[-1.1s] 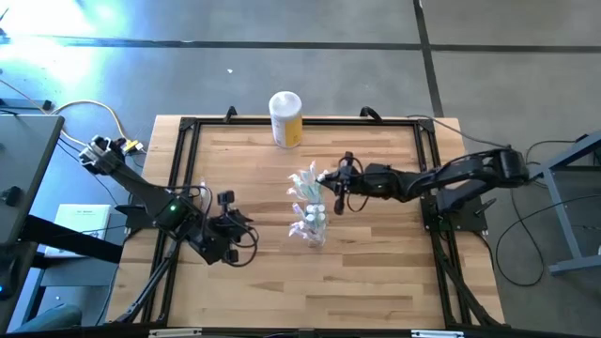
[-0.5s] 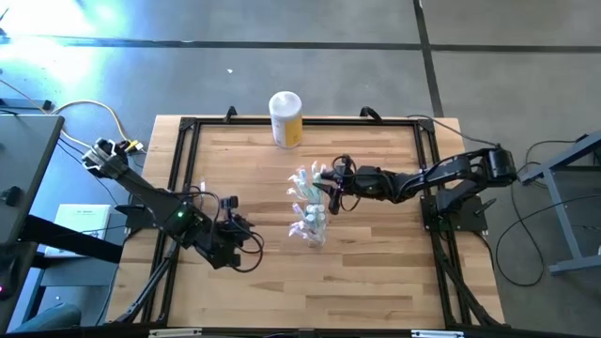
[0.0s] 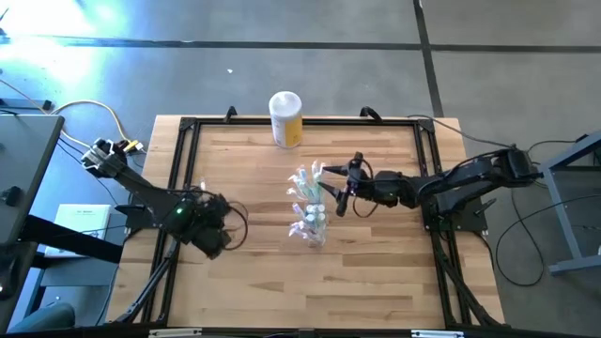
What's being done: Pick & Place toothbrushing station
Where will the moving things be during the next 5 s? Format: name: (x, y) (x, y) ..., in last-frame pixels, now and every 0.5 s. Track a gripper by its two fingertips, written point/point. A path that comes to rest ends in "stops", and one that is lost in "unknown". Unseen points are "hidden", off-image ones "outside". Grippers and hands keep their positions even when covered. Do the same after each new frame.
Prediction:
wrapped purple toothbrush: (202, 205) (202, 205) (202, 205) (202, 205) (202, 205) (202, 206) (202, 207) (223, 192) (246, 186) (255, 228) (284, 244)
robot's left gripper: (221, 211)/(224, 216) (201, 205)/(205, 208) (202, 205)/(207, 207) (200, 203)/(204, 205) (201, 202)/(205, 204) (197, 207)/(201, 208) (202, 205)/(202, 205) (225, 187)/(225, 187) (238, 180)/(238, 180) (257, 225)/(257, 225) (292, 255)/(292, 255)
robot's right gripper: (317, 182)/(322, 170) (319, 200)/(322, 186) (319, 202)/(322, 188) (320, 204)/(322, 190) (320, 208)/(323, 194) (320, 208)/(323, 194) (320, 209)/(323, 195) (321, 210)/(323, 196) (323, 221)/(324, 206) (326, 237)/(323, 224) (323, 228)/(320, 215)

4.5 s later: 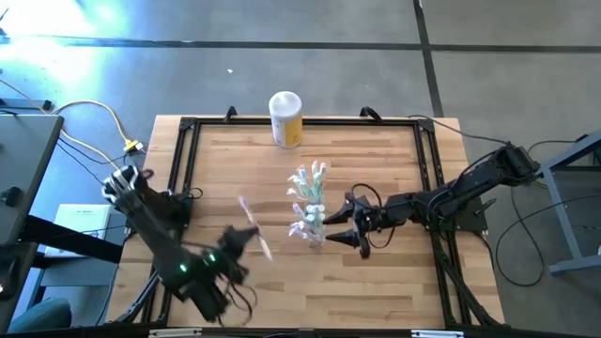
wrapped purple toothbrush: (255, 228) (284, 244) (313, 260) (325, 257) (328, 251) (329, 250) (328, 245) (324, 235) (321, 225) (318, 219) (317, 221)
robot's left gripper: (257, 225)/(257, 225) (292, 255)/(292, 255) (317, 263)/(317, 263) (330, 255)/(329, 255) (330, 253)/(330, 252) (332, 243)/(332, 243) (331, 241)/(327, 240) (317, 252)/(310, 251) (265, 217)/(265, 234) (239, 192)/(240, 211) (233, 192)/(234, 209)
robot's right gripper: (326, 237)/(323, 224) (323, 228)/(320, 215) (326, 237)/(320, 221) (326, 239)/(320, 223) (326, 239)/(321, 225) (324, 234)/(324, 233) (324, 234)/(324, 234) (327, 235)/(327, 235) (317, 229)/(317, 229) (322, 213)/(322, 213) (316, 215)/(317, 214)

